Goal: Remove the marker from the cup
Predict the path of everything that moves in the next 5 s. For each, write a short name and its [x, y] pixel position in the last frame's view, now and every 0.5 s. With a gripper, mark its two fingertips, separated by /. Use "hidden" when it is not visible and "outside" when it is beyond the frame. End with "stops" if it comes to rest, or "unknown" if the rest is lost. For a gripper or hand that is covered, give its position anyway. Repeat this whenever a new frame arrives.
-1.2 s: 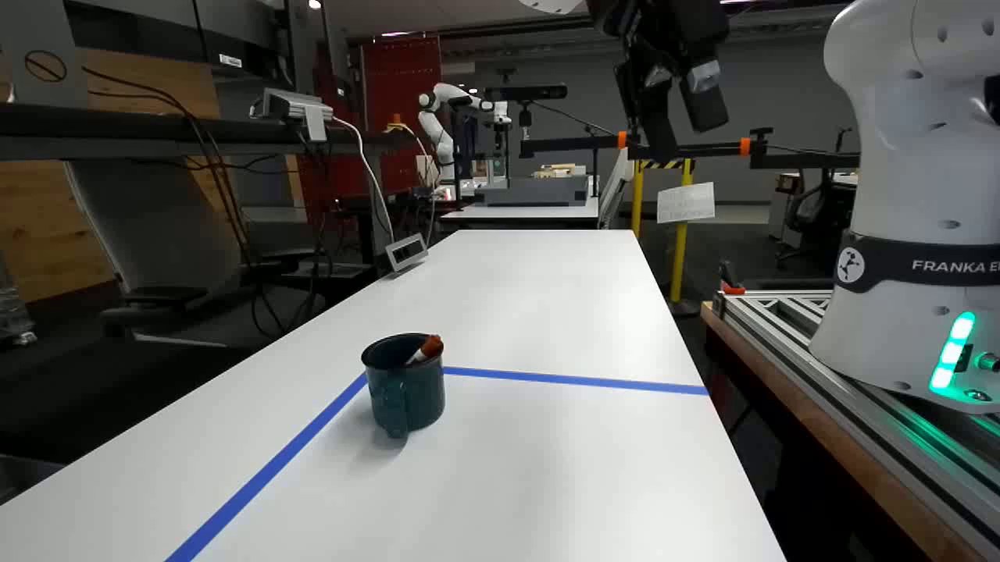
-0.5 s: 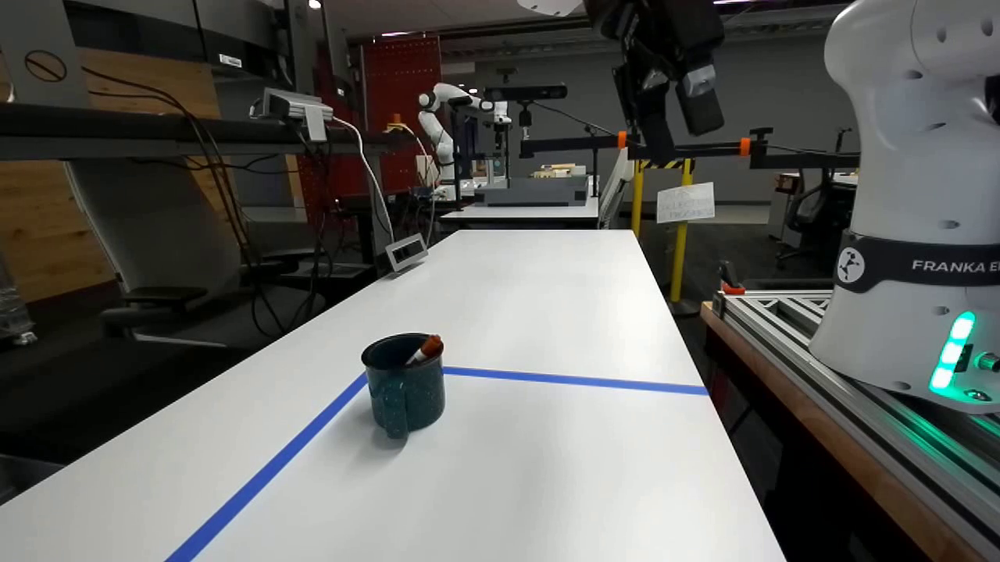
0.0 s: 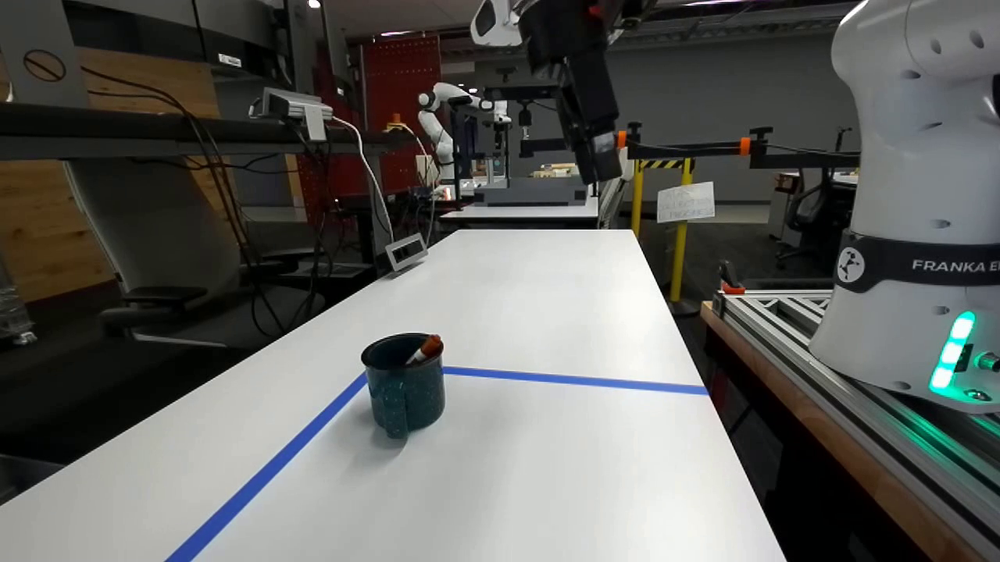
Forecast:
gripper: [593, 184]/[610, 181] [525, 208]/[531, 218] [467, 252]/[469, 272] [440, 277]/[438, 300] [440, 277]/[438, 300] [427, 283]/[423, 307] [412, 304]/[409, 328] [411, 326]/[409, 342] [402, 337]/[398, 353] [396, 351]/[392, 364] [403, 357]/[401, 370]

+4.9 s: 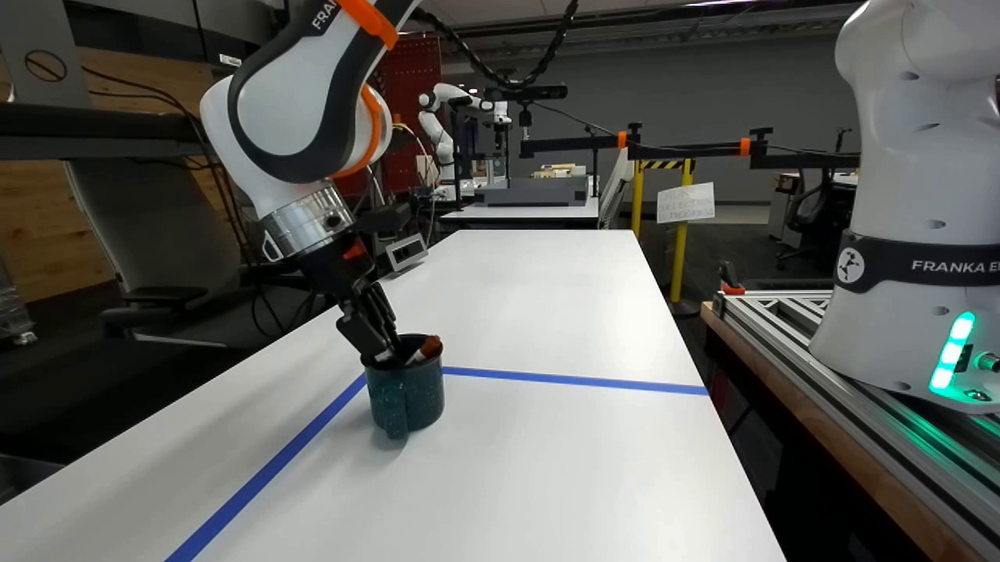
brown Expo marker: [406, 372] [406, 372] [406, 370] [399, 346] [391, 306] [344, 356] [327, 415] [314, 472] [315, 484] stops
gripper: [401, 357]/[399, 370] [410, 360]/[407, 372] [412, 364]/[410, 370] [408, 342]/[407, 347] [395, 301]/[393, 306] [348, 346]/[349, 353] [316, 400]/[318, 410] [320, 462]/[323, 474] [316, 475]/[321, 489] [316, 442]/[332, 481] [345, 348]/[349, 385]

